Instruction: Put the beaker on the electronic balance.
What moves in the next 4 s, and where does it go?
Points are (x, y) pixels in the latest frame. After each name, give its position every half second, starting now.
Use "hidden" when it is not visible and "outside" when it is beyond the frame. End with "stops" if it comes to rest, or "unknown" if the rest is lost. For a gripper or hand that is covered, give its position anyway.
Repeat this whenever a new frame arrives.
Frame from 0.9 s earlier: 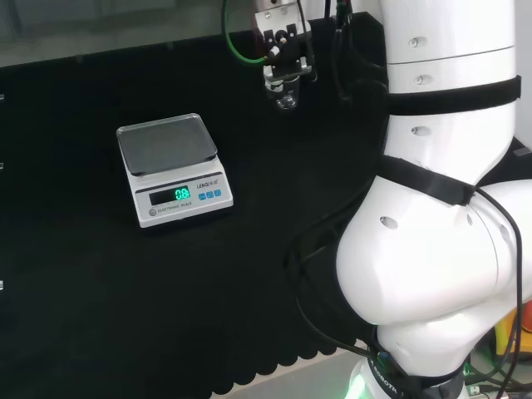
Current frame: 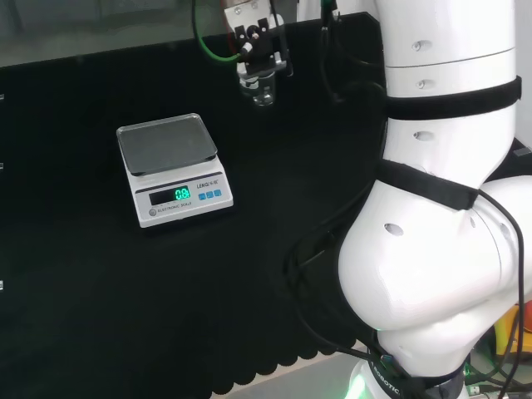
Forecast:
clear glass beaker: (263, 86) (239, 89) (215, 91) (190, 100) (175, 114) (167, 127) (165, 133) stops
robot's hand: (260, 84) (234, 85) (211, 89) (186, 94) (170, 112) (162, 124) (160, 130) (153, 123) (147, 109)

